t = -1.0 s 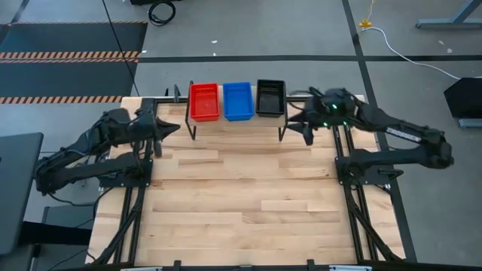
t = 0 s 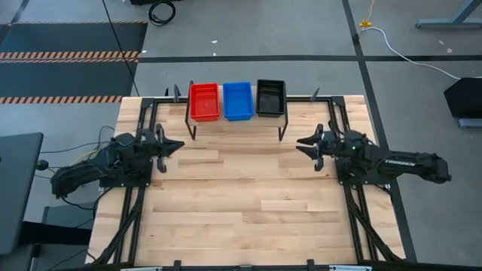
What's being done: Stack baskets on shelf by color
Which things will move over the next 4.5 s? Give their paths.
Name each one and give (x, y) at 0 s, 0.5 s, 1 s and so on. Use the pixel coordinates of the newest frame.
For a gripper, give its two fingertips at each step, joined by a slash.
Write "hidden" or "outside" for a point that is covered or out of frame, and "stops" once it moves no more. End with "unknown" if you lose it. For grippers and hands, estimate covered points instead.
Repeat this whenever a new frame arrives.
robot's right gripper: (296, 146)/(296, 140) (295, 151)/(295, 149) (295, 151)/(295, 151) (297, 148)/(297, 148) stops

